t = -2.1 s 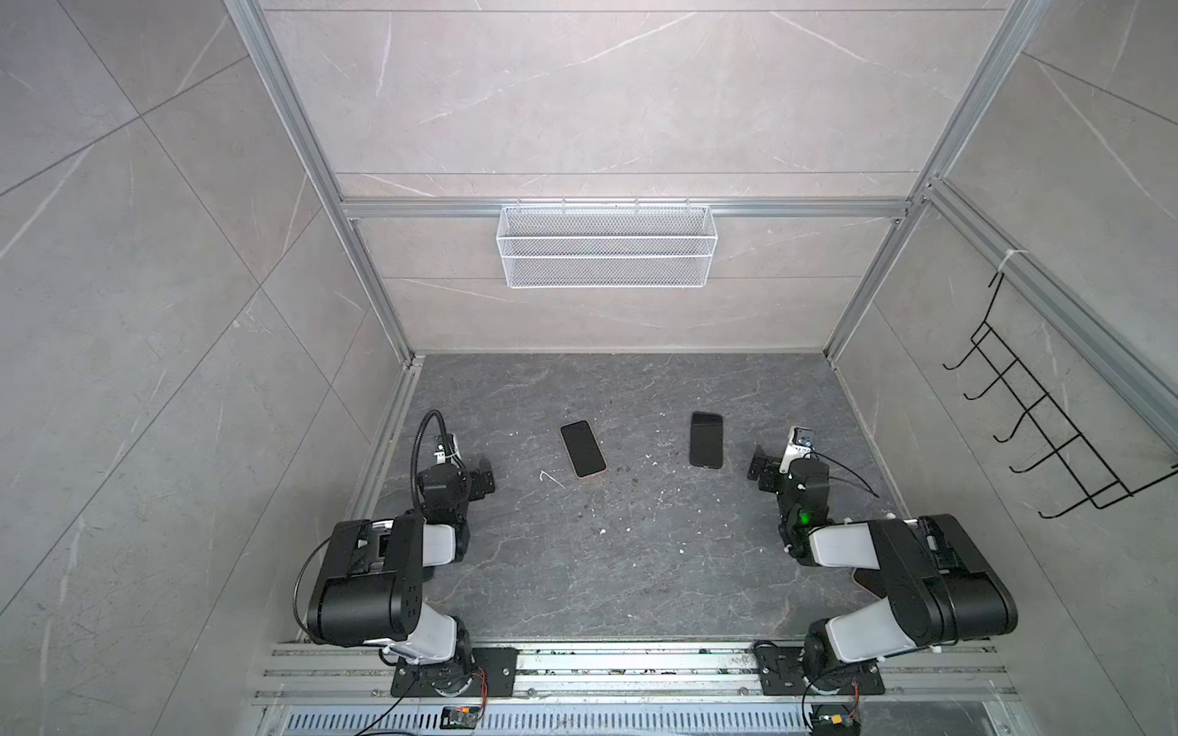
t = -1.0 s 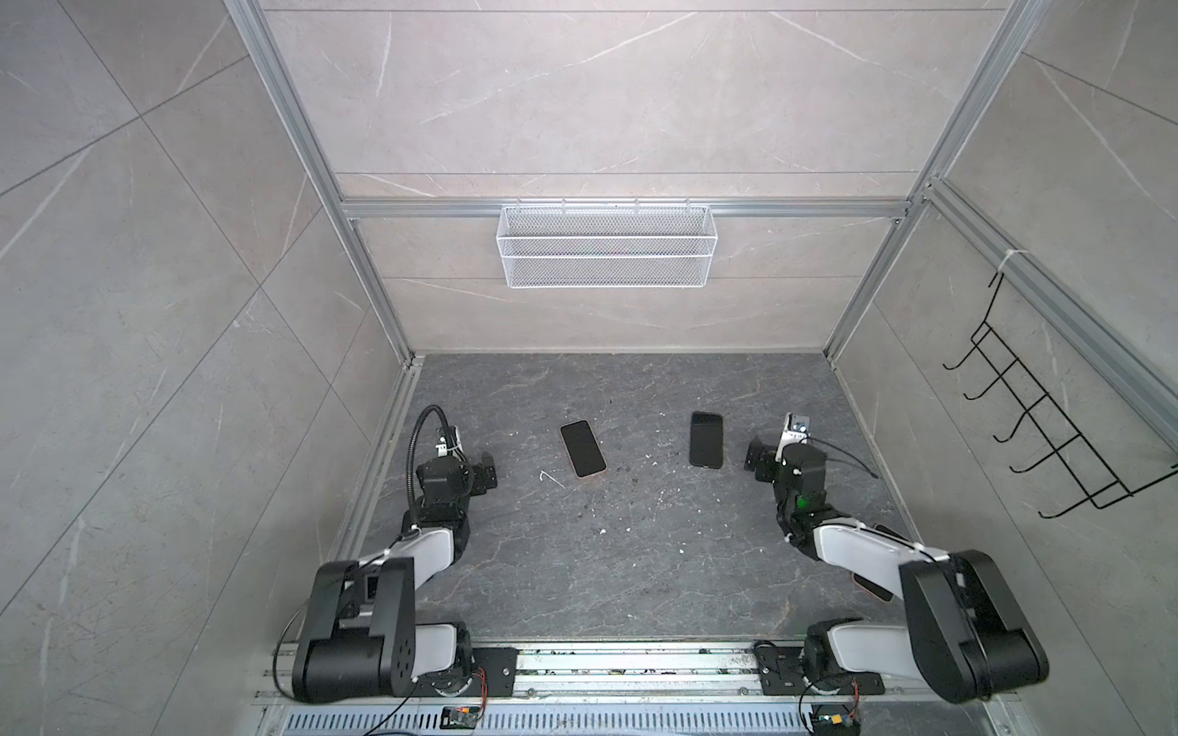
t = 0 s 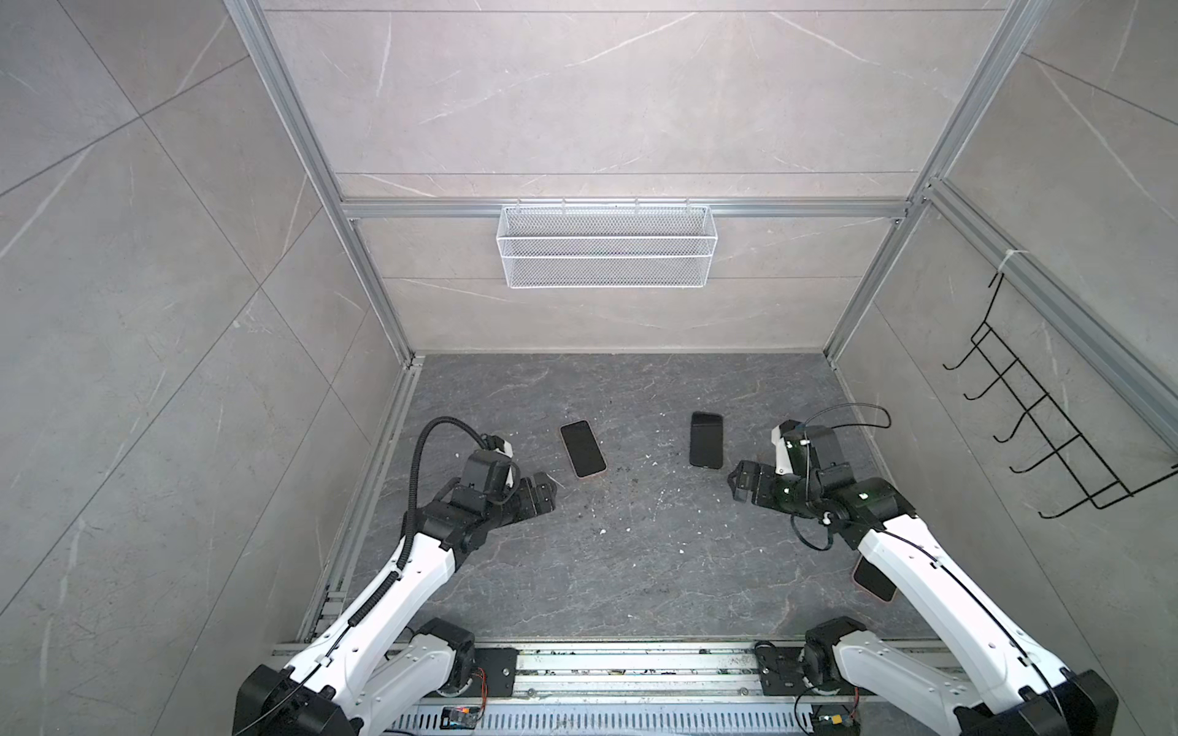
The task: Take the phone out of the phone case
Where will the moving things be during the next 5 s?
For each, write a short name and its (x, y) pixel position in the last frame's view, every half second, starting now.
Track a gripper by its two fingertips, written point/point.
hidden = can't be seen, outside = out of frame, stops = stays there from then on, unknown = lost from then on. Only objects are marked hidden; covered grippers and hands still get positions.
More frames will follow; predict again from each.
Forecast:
black smartphone: (582, 447) (582, 447) (582, 447) (582, 447) (582, 447) (590, 452) (601, 459) stops
pink phone case: (582, 449) (582, 449) (582, 449) (582, 449) (582, 449) (590, 454) (601, 460) stops
robot's left gripper: (510, 502)/(553, 488) (482, 513)/(528, 493) (485, 505)/(530, 484) (487, 503)/(531, 481) (488, 504)/(532, 482) (504, 500)/(543, 477) (542, 479)/(567, 452) (565, 475)/(582, 448) (547, 475)/(570, 448) (530, 494)/(560, 468) (531, 497)/(561, 472)
robot's right gripper: (730, 479)/(776, 490) (628, 492)/(669, 481) (572, 476)/(610, 459) (568, 472)/(605, 455) (570, 470)/(603, 455) (577, 472)/(605, 459) (599, 475)/(629, 461) (605, 472)/(614, 468) (609, 475)/(644, 452) (609, 480)/(633, 449) (611, 480)/(628, 454)

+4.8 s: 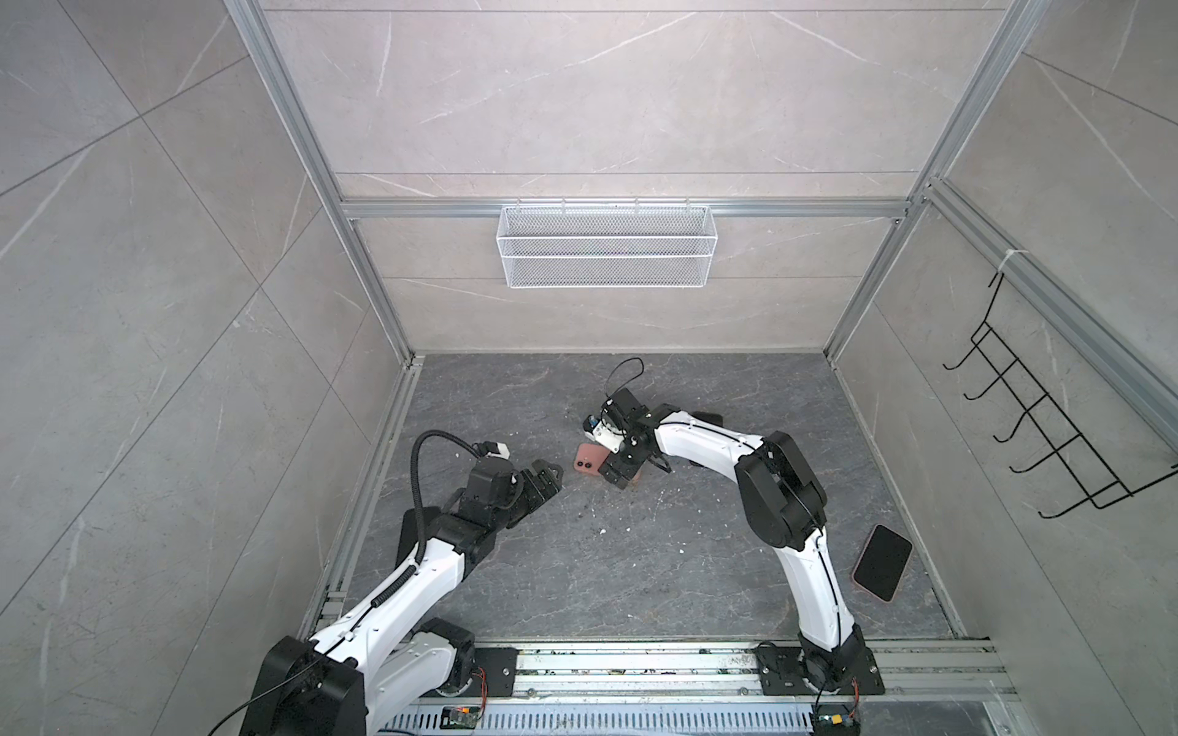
black smartphone: (607, 464) (609, 466) (605, 470) (604, 481) (608, 485) (606, 492) (601, 487) (600, 480) (605, 464) (612, 446) (618, 429)
pink phone case: (607, 464) (609, 466) (605, 470) (604, 481) (608, 485) (606, 492) (601, 487) (600, 480) (605, 464) (612, 446) (618, 429)
robot's left gripper: (530, 496)/(561, 471) (537, 492)/(565, 466) (555, 491)/(579, 464) (579, 481)/(591, 463) (595, 477)/(598, 473) (596, 476)/(598, 473) (596, 475)/(599, 472) (589, 479)/(607, 458) (570, 465)/(590, 443) (593, 463)/(605, 447) (604, 438)/(611, 428)
robot's right gripper: (609, 479)/(630, 449) (611, 481)/(628, 459) (605, 485)/(625, 468) (599, 494)/(617, 480) (606, 501)/(624, 487) (599, 523)/(619, 502) (610, 501)/(617, 495) (610, 488)/(614, 485) (645, 471)/(649, 470) (634, 453)/(637, 453) (637, 440)/(638, 440)

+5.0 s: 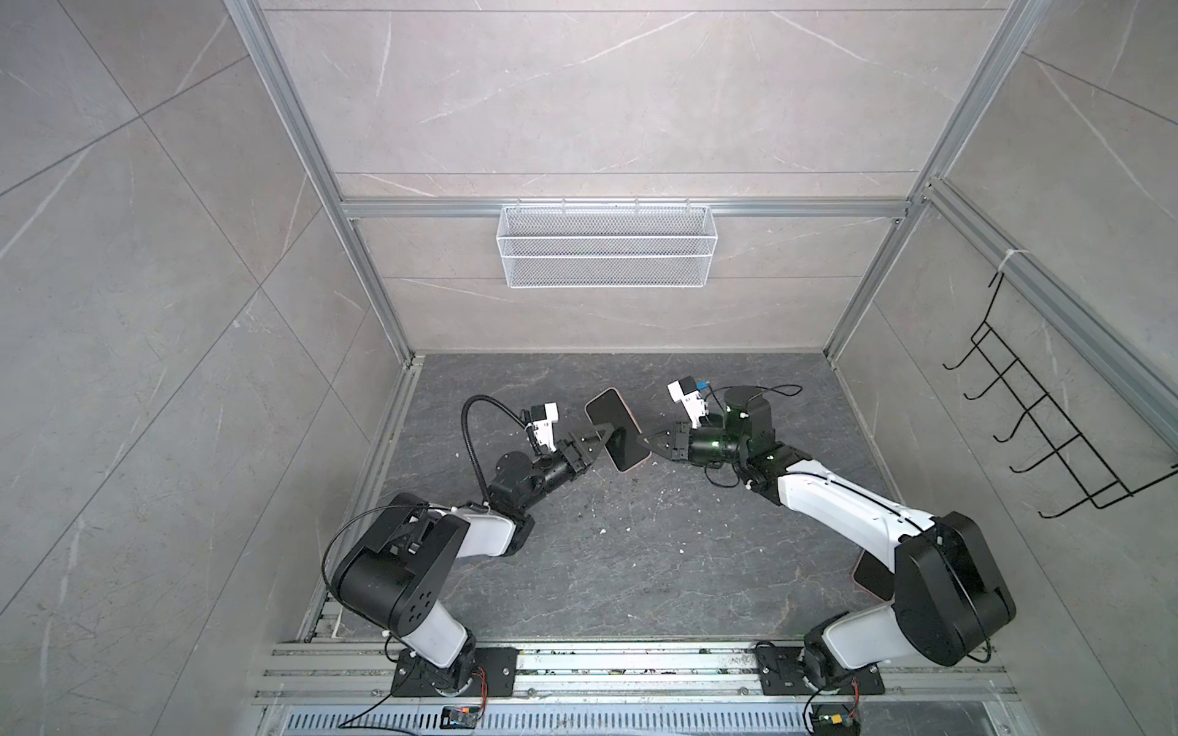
black smartphone: (618, 429) (619, 423) (621, 401) (632, 386) (648, 387) (652, 392) (655, 393) (658, 394) (658, 396) (658, 397) (649, 392)
pink phone case: (618, 429) (619, 424) (621, 403) (632, 387) (648, 388) (652, 394) (655, 395) (658, 396) (658, 398) (658, 399) (649, 394)
robot's left gripper: (604, 438)/(611, 428) (618, 421)/(619, 419) (625, 409)/(626, 408) (632, 369)/(633, 367) (639, 382)/(641, 379) (642, 385)/(644, 383) (648, 389)/(650, 386) stops
robot's right gripper: (637, 440)/(638, 440) (641, 438)/(642, 439) (662, 434)/(676, 441) (688, 440)/(692, 454) (683, 426)/(678, 433) (678, 427)/(675, 432) (673, 429)/(671, 434) (674, 427)/(672, 431) (674, 427)/(673, 429) (672, 436)/(672, 437) (673, 450)/(674, 449)

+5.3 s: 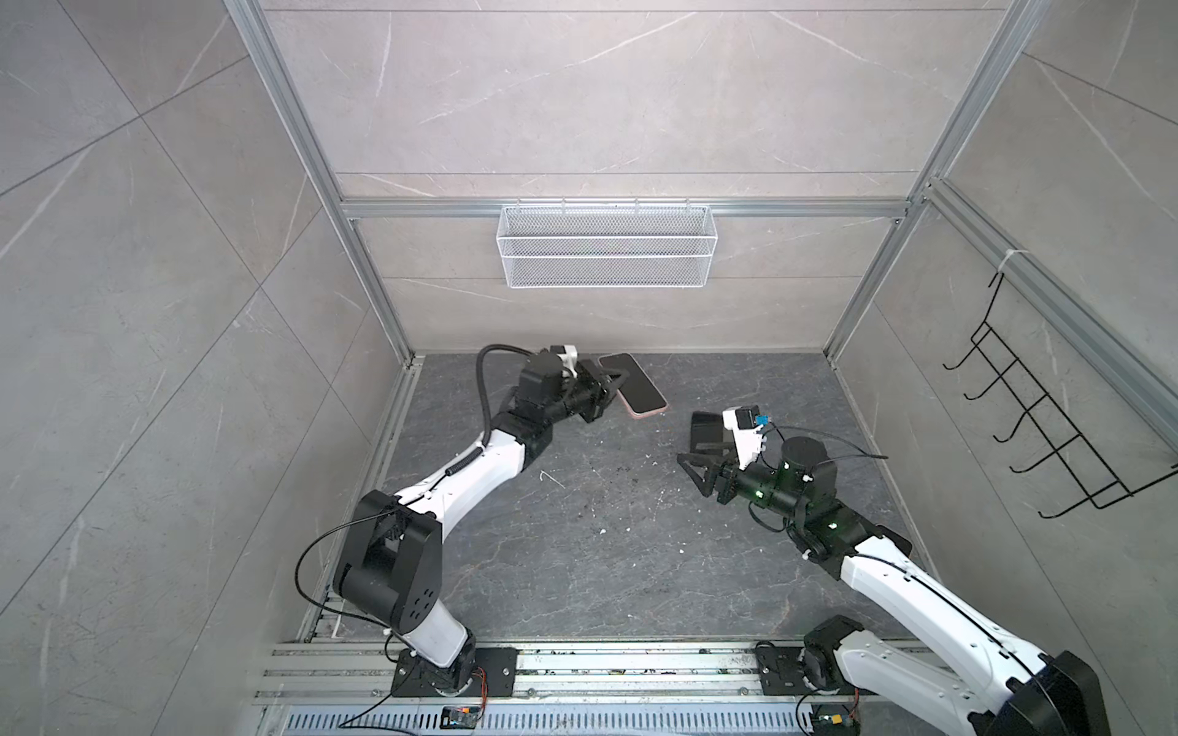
black smartphone: (633, 385) (631, 390) (628, 395) (637, 407) (636, 397) (643, 397) (645, 398) (646, 401) (646, 405) (644, 404) (652, 389)
pink phone case: (633, 386) (631, 391) (628, 396) (637, 409) (636, 399) (643, 399) (645, 400) (646, 403) (646, 407) (644, 406) (652, 391)
robot's left gripper: (627, 378)/(628, 374) (634, 375)/(635, 373) (631, 378)/(632, 376) (633, 396)/(634, 393) (631, 391)/(632, 388) (637, 390)/(638, 386) (638, 391)/(639, 388) (641, 394)/(641, 390) (640, 402)/(641, 399) (637, 399)/(637, 395) (655, 377)/(655, 373)
robot's right gripper: (678, 458)/(695, 447) (658, 455)/(670, 439) (650, 449)/(661, 436) (640, 448)/(653, 443) (643, 444)/(656, 442) (646, 437)/(659, 437) (649, 434)/(660, 435) (651, 432)/(660, 434) (652, 438)/(664, 438) (651, 433)/(668, 430) (670, 445)/(691, 445)

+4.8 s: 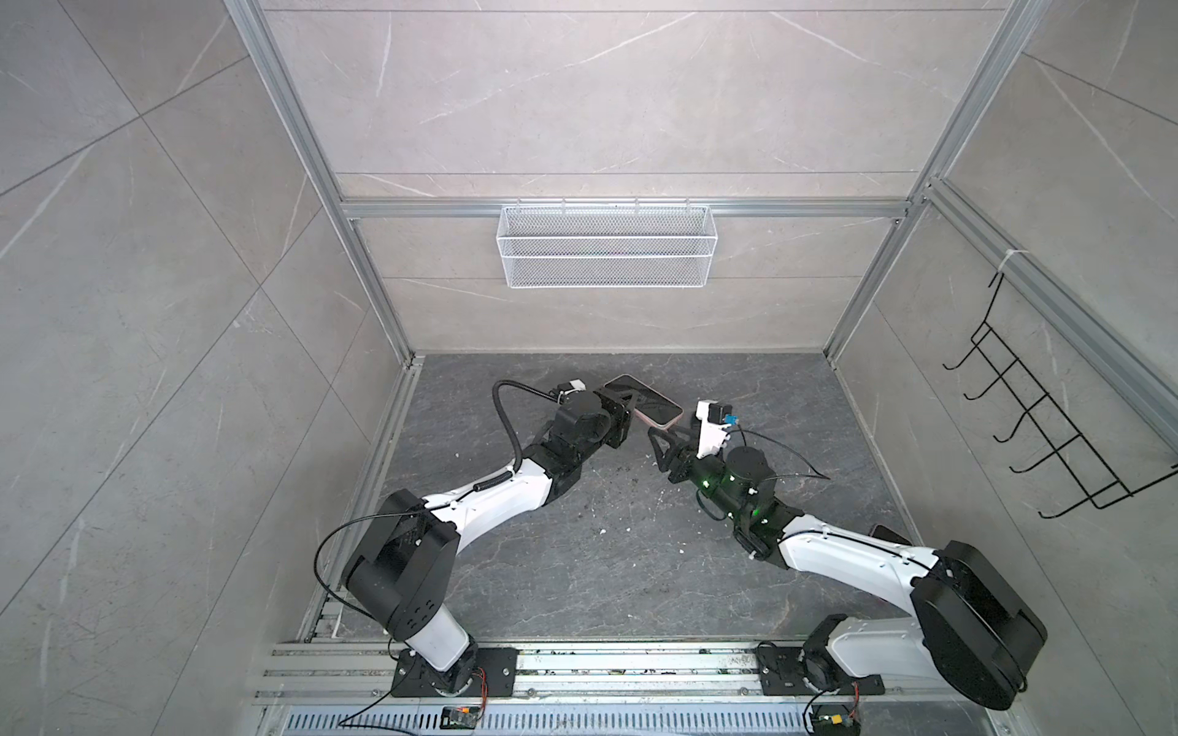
black smartphone: (644, 401) (661, 375) (652, 380) (644, 377) (632, 375) (647, 398) (663, 401) (665, 401) (665, 401) (669, 394) (686, 392)
pink phone case: (644, 403) (661, 377) (652, 381) (644, 378) (632, 377) (647, 400) (663, 403) (665, 403) (665, 403) (669, 396) (686, 394)
robot's left gripper: (638, 396)/(638, 393) (654, 366)/(654, 362) (643, 374)/(643, 371) (641, 375)/(641, 371) (639, 367)/(641, 366) (651, 390)/(652, 390) (665, 390)/(665, 390) (668, 391)/(669, 391) (669, 391)/(669, 391) (677, 385)/(676, 385) (693, 381)/(693, 379)
robot's right gripper: (652, 430)/(670, 427) (673, 454)/(697, 454) (674, 428)/(687, 428) (680, 415)/(685, 417) (682, 432)/(696, 418) (677, 464)/(682, 446) (668, 459)/(672, 442) (667, 455)/(668, 448) (665, 456)/(665, 452) (665, 450)/(665, 446) (672, 433)/(674, 431)

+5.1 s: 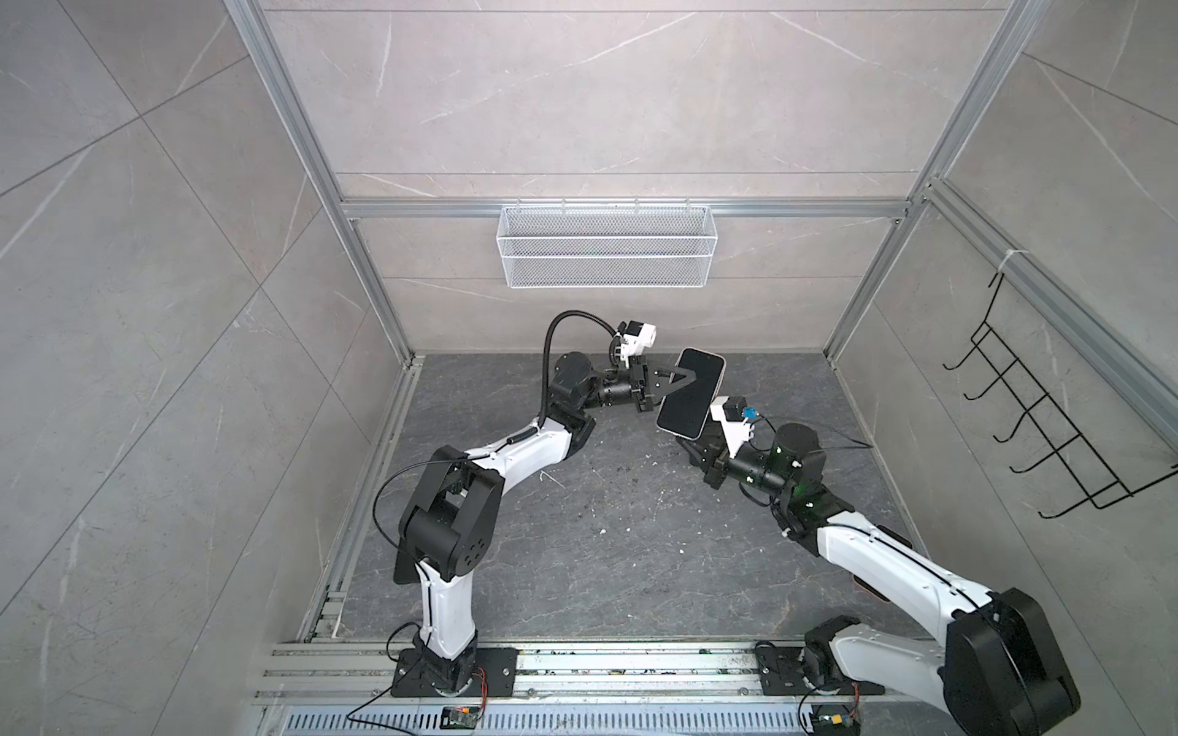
black smartphone: (690, 392) (664, 383) (667, 389) (665, 387) (675, 398) (682, 435) (678, 479) hidden hidden hidden (626, 512)
pink phone case: (690, 394) (664, 387) (667, 392) (665, 390) (675, 404) (684, 443) (683, 488) (682, 497) (680, 504) (677, 513) (665, 521)
robot's left gripper: (696, 381)/(696, 378) (658, 370)/(658, 367) (661, 377)/(661, 374) (661, 376)/(661, 373) (673, 388)/(674, 385) (657, 429)/(669, 408) (664, 459)/(695, 470) (663, 483)/(689, 506) (664, 495)/(680, 510) (660, 508)/(662, 511) (642, 497)/(644, 500)
robot's right gripper: (676, 436)/(679, 433) (695, 447)/(704, 445) (687, 430)/(689, 433) (682, 426)/(684, 429) (683, 419)/(682, 422) (691, 447)/(691, 448) (689, 486)/(689, 487) (682, 493)/(683, 494) (677, 497)/(678, 498) (671, 504)/(672, 505) (678, 514)/(679, 515)

